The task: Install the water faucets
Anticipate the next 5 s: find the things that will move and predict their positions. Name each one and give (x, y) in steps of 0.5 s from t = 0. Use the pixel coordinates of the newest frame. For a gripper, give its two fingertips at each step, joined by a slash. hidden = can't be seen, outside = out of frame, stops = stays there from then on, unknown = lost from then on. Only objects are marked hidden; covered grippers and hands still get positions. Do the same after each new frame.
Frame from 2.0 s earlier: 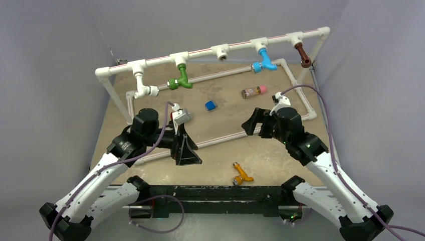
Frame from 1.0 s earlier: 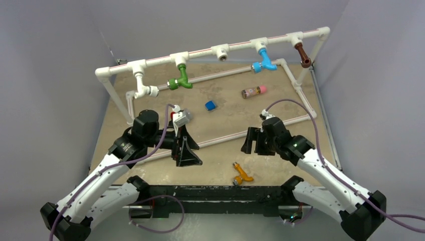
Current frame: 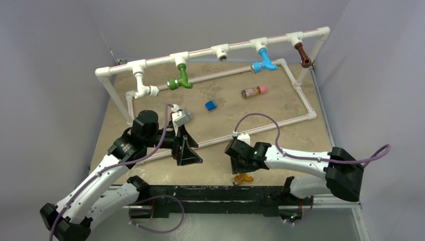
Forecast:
orange faucet with chrome knob: (242, 174) (239, 175) (231, 175) (218, 174) (205, 173) (203, 178) (202, 178) (202, 178) (202, 179) (203, 178) (207, 170)
robot's left gripper: (199, 145)/(203, 159) (199, 145)/(203, 159) (196, 144)/(203, 154) (191, 141)/(203, 147) (195, 148)/(202, 154) (195, 159)/(199, 163) (195, 163)/(197, 167) (194, 165)/(197, 168) (195, 167)/(197, 169) (196, 165)/(198, 167) (200, 158)/(202, 158)
robot's right gripper: (234, 170)/(243, 169) (238, 169)/(242, 169) (233, 165)/(234, 165) (212, 156)/(214, 155) (198, 168)/(199, 166) (196, 173)/(196, 171) (196, 173)/(196, 171) (195, 172)/(195, 170) (194, 173)/(194, 171) (195, 173)/(196, 162) (208, 164)/(210, 148)

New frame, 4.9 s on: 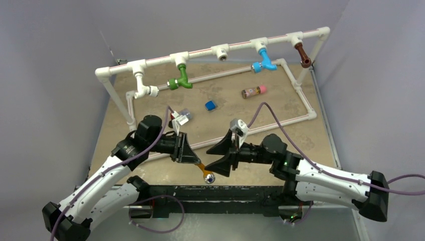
orange faucet with chrome knob: (206, 172) (210, 157) (207, 150) (208, 148) (208, 147) (209, 145) (214, 141) (224, 121) (232, 104) (230, 99) (230, 97)
robot's left gripper: (199, 159)/(201, 160) (200, 147)/(202, 147) (196, 143)/(196, 141) (195, 141)/(195, 139) (197, 141)/(196, 138) (197, 141)/(196, 138) (196, 141)/(195, 135) (194, 118)/(197, 118) (191, 63)/(202, 69) (184, 27)/(200, 32) (165, 27)/(179, 28)
robot's right gripper: (205, 166)/(206, 151) (217, 161)/(220, 141) (213, 160)/(217, 139) (209, 157)/(213, 140) (208, 153)/(210, 141) (208, 149)/(210, 144) (215, 148)/(216, 142) (225, 124)/(228, 120) (232, 107)/(237, 104) (229, 103)/(234, 100) (229, 100)/(234, 97)

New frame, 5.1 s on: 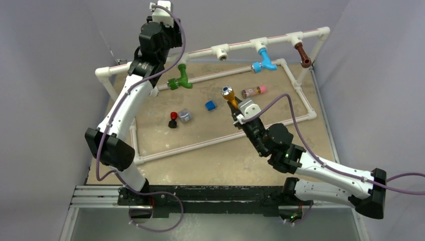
orange faucet with chrome knob: (230, 97) (231, 95) (233, 84) (232, 75) (227, 74) (227, 71) stops
robot's left gripper: (164, 27)/(178, 28) (165, 36)/(179, 37) (163, 34)/(178, 35) stops
robot's right gripper: (229, 100)/(234, 97) (230, 98)/(235, 95) (233, 85)/(238, 83) (227, 81)/(231, 79) (228, 78)/(233, 75) (228, 74)/(232, 71) stops

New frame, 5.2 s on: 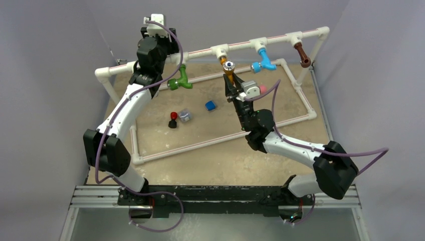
orange faucet with chrome knob: (228, 69) (227, 72) (228, 72) (228, 69) (229, 66) (229, 65) (235, 71) (236, 84) (229, 103) (221, 125) (212, 130)
robot's left gripper: (160, 34)/(176, 35) (160, 34)/(176, 35) (161, 34)/(176, 35) (160, 34)/(176, 35) (161, 34)/(176, 35) (161, 35)/(177, 35) (159, 35)/(177, 36) (159, 24)/(178, 26) (162, 18)/(181, 23) (187, 87)/(194, 95) (191, 130)/(192, 137)
robot's right gripper: (226, 73)/(231, 71) (225, 76)/(230, 75) (226, 78)/(231, 76) (227, 77)/(231, 75) (229, 70)/(234, 68) (228, 69)/(233, 68) (234, 76)/(239, 75) (236, 87)/(240, 85) (232, 105)/(235, 102) (226, 129)/(227, 125) (219, 141)/(219, 138)

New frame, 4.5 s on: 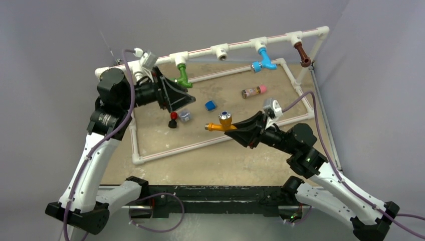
orange faucet with chrome knob: (222, 125) (213, 130) (205, 132) (202, 126) (199, 125) (200, 125) (200, 126) (201, 126) (201, 126) (205, 122) (228, 102)
robot's left gripper: (187, 88)/(194, 96) (191, 130)/(192, 137) (192, 133)/(191, 139) (193, 133)/(193, 137) (194, 134)/(193, 135) (194, 134)/(193, 135) (194, 134)/(193, 135) (194, 135)/(193, 136) (194, 135)/(193, 136) (193, 132)/(193, 134) (192, 102)/(194, 108)
robot's right gripper: (226, 129)/(227, 126) (219, 141)/(219, 138) (210, 137)/(210, 135) (204, 131)/(204, 129) (202, 130)/(202, 128) (203, 132)/(203, 129) (206, 132)/(206, 128) (205, 131)/(205, 128) (205, 130)/(205, 129) (210, 127)/(210, 125) (235, 106)/(236, 104)

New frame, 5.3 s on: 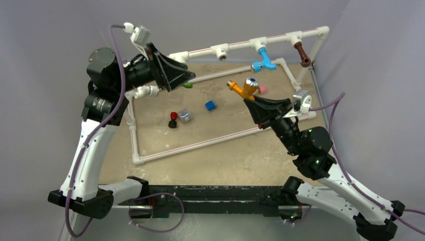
orange faucet with chrome knob: (244, 89) (241, 82) (235, 77) (230, 74) (230, 72) (226, 69) stops
robot's left gripper: (187, 64)/(193, 72) (168, 28)/(171, 28) (162, 31)/(163, 31) (161, 35)/(162, 35) stops
robot's right gripper: (246, 97)/(249, 95) (245, 88)/(249, 87) (237, 84)/(241, 82) (232, 80)/(236, 78) (232, 78)/(236, 76) (229, 75)/(232, 73) (230, 71)/(233, 69) (227, 72)/(230, 71) stops

